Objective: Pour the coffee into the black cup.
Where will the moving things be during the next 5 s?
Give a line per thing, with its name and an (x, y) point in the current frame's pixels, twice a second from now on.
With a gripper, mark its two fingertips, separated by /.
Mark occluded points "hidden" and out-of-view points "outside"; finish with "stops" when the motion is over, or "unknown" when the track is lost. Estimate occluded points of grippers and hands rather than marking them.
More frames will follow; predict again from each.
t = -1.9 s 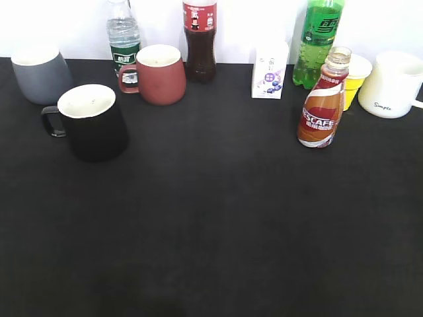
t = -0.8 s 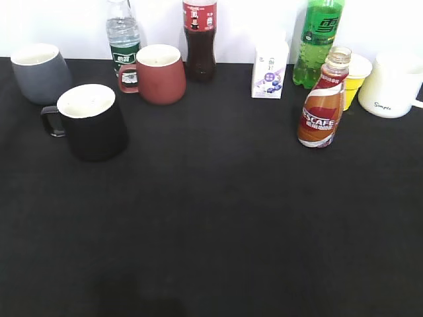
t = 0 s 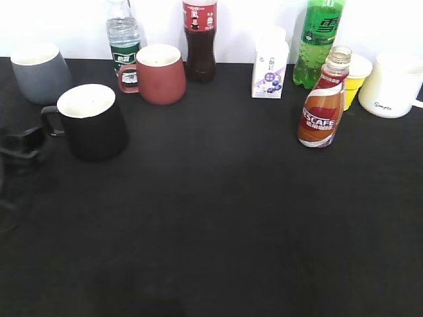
black mug: (91, 123) (91, 123) (101, 119) (147, 103) (158, 101) (159, 102) (159, 104) (163, 108) (202, 123) (285, 116) (292, 110)
Nescafe coffee bottle: (324, 102) (324, 102) (324, 102) (324, 102) (324, 102) (324, 102) (324, 101) (324, 96) (327, 61) (366, 15) (368, 13)
robot's left gripper: (9, 134)/(40, 133) (36, 119)/(64, 118) (83, 102)/(86, 103) (128, 68)/(130, 69) (145, 73)/(148, 74) (146, 73)/(148, 74) (146, 74)/(148, 76) (146, 77)/(148, 78) (204, 88)/(206, 90) (271, 74)/(274, 77) (277, 64)/(280, 66)
robot's right gripper: outside outside outside outside outside (400, 134)/outside (328, 132)/(359, 120) (288, 123)/(310, 110) (298, 69)/(320, 46) (325, 38)/outside (335, 27)/outside

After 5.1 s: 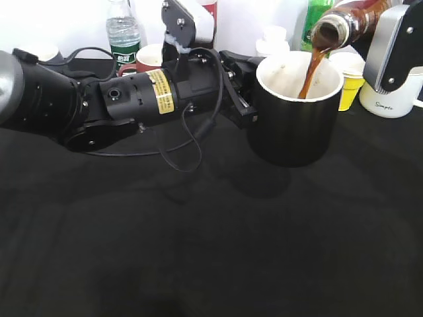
black mug: (293, 109) (292, 113) (291, 116) (291, 120) (291, 124) (201, 95) (132, 87) (95, 105) stops
Nescafe coffee bottle: (368, 13) (368, 12) (368, 11) (369, 10) (370, 9) (367, 4) (366, 1) (368, 0) (369, 0) (324, 89) (320, 94)
robot's left gripper: (277, 64)/(280, 66) (276, 68)/(279, 71) (279, 75)/(282, 78) (278, 80)/(281, 82) (278, 80)/(280, 83) (244, 63)/(247, 65) (84, 60)/(87, 61) (69, 87)/(73, 88) (56, 108)/(70, 109) (57, 119)/(72, 123) (60, 120)/(76, 124)
robot's right gripper: (338, 24)/outside (339, 16)/outside (343, 11)/outside (347, 6)/outside (348, 5)/outside (328, 20)/outside (329, 16)/outside (336, 5)/outside (338, 6)/outside (295, 119)/(317, 106) (290, 123)/(318, 111)

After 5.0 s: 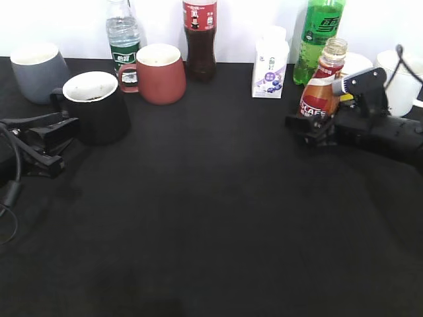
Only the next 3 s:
robot's left gripper: (60, 120)/(76, 124) (53, 144)/(75, 146) outside outside stops
robot's right gripper: (290, 123)/(318, 111) (369, 130)/(408, 119) (408, 57)/outside outside stops

